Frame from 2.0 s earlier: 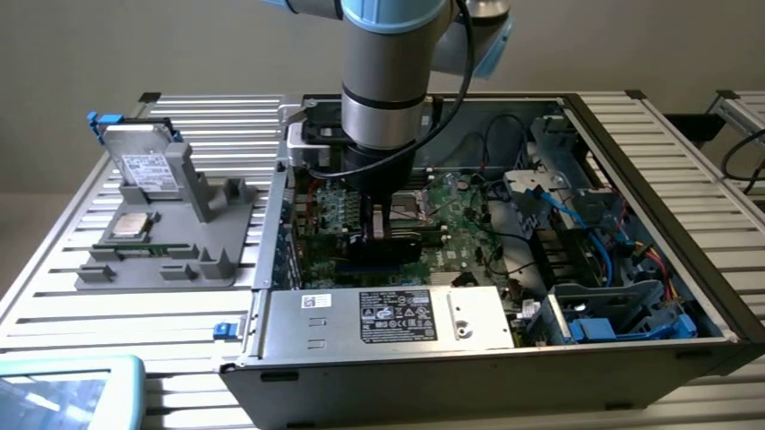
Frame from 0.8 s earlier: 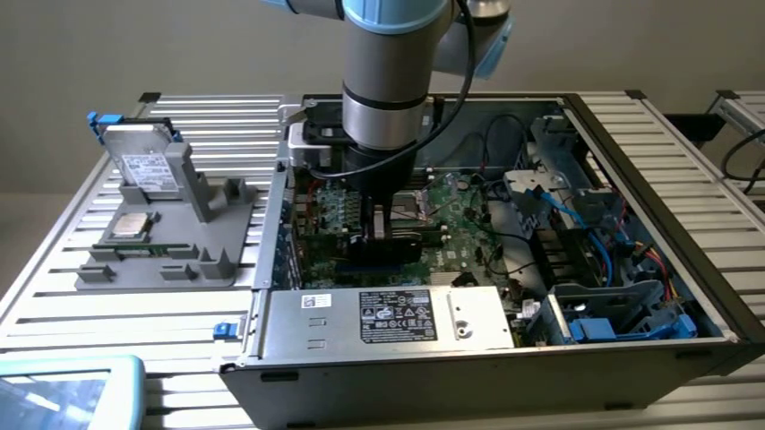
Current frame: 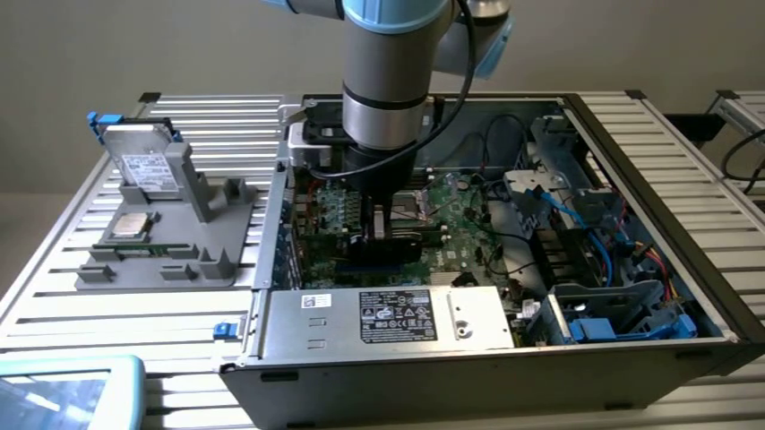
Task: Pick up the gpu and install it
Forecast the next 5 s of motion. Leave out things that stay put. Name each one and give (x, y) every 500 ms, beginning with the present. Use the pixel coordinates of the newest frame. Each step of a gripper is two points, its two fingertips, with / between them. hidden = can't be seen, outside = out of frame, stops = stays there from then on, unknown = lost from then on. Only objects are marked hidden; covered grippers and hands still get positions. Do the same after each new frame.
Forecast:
graphics card with black heatsink: (363, 248) (363, 248) (363, 248) (363, 248) (363, 246) (367, 242) (371, 240) (374, 238) (378, 236) (381, 235) (384, 233)
gripper: (367, 242)/(368, 253) (367, 242)/(368, 253) (367, 242)/(368, 253) (368, 242)/(368, 253) (367, 240)/(368, 251) (369, 237)/(370, 248) (375, 231)/(376, 241) (384, 224)/(386, 235) stops

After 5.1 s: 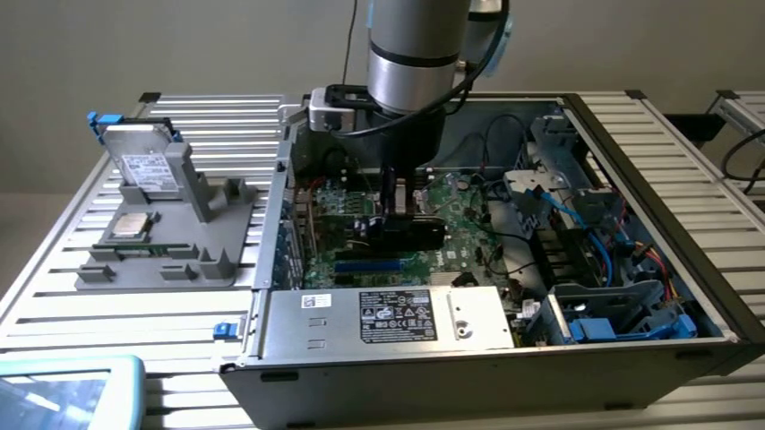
graphics card with black heatsink: (385, 233) (383, 234) (382, 234) (380, 235) (378, 237) (377, 241) (373, 243) stops
gripper: (387, 227)/(388, 237) (387, 226)/(388, 237) (386, 225)/(386, 235) (382, 227)/(382, 237) (382, 230)/(382, 240) (381, 234)/(381, 244) (377, 236)/(377, 246) stops

